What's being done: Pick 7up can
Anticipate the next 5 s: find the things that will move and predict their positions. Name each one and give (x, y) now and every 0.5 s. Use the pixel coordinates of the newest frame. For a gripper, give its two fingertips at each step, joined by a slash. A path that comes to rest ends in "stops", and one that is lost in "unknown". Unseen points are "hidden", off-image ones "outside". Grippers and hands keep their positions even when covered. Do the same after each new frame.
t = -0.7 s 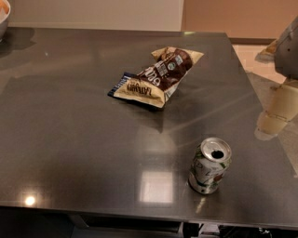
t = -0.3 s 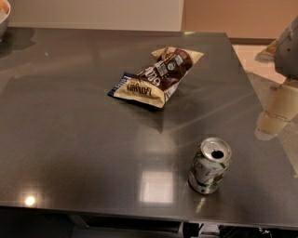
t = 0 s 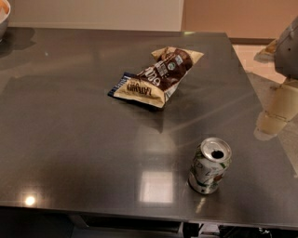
7up can: (210, 166) (210, 166) (210, 166) (210, 166) (210, 166) (209, 166) (209, 161) (212, 151) (219, 136) (224, 126) (229, 125)
robot gripper: (256, 59)/(261, 137) (246, 72)/(256, 150) (235, 85)/(250, 165) (223, 98)/(243, 180) (210, 109)/(233, 193) (200, 120)/(222, 197) (200, 131)/(213, 182) (204, 131)/(210, 165) (211, 118)/(215, 150) (218, 110)/(220, 142) (223, 111)/(225, 142)

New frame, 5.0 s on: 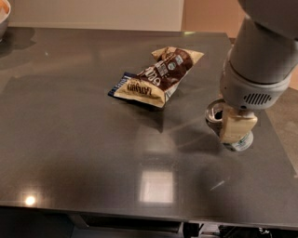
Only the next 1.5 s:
7up can: (229, 125) (229, 132) (228, 135) (226, 138)
robot gripper: (223, 111)/(225, 142) (223, 117)/(225, 147) (222, 121)/(224, 150) (220, 124)/(222, 153)

